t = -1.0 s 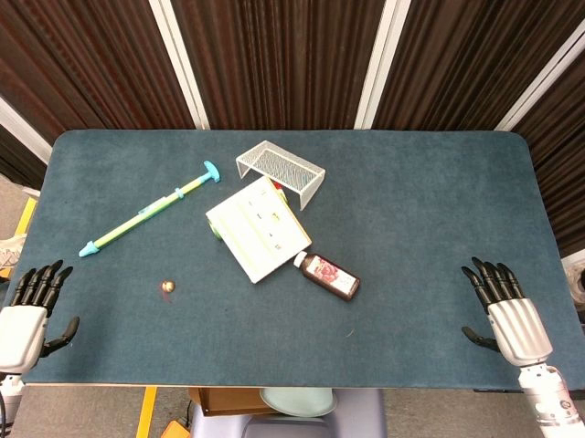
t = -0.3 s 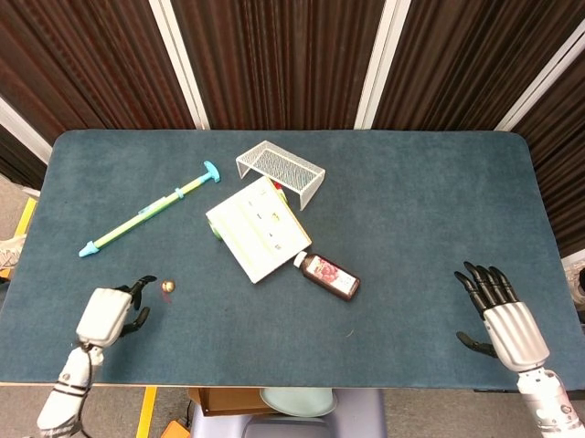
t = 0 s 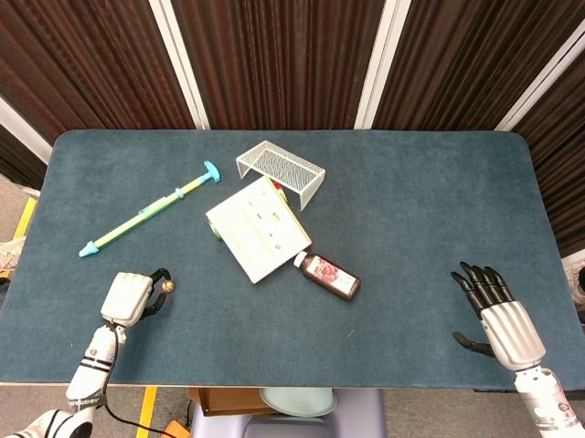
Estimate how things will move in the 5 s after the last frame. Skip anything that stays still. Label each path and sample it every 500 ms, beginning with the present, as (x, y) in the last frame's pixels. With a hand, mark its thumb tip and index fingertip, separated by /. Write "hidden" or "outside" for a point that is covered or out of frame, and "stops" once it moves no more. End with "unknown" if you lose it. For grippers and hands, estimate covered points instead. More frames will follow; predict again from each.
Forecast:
left hand: (165, 294)/(169, 277) (167, 289)/(170, 278) (165, 287)/(166, 279) (166, 286)/(168, 278) (166, 286)/(168, 278) (165, 285)/(166, 278) (165, 284)/(166, 278) (168, 287)/(169, 282) (169, 293)/(170, 287) (171, 296)/(180, 273) (145, 305)/(153, 262)
right hand: (454, 334)/(452, 273) (458, 333)/(458, 272) (461, 331)/(461, 270) (463, 330)/(466, 268) (463, 330)/(466, 268) (463, 330)/(464, 268) (461, 332)/(461, 271) (458, 334)/(457, 273) (455, 336)/(453, 275) (454, 338)/(452, 276) (462, 336)/(463, 274)

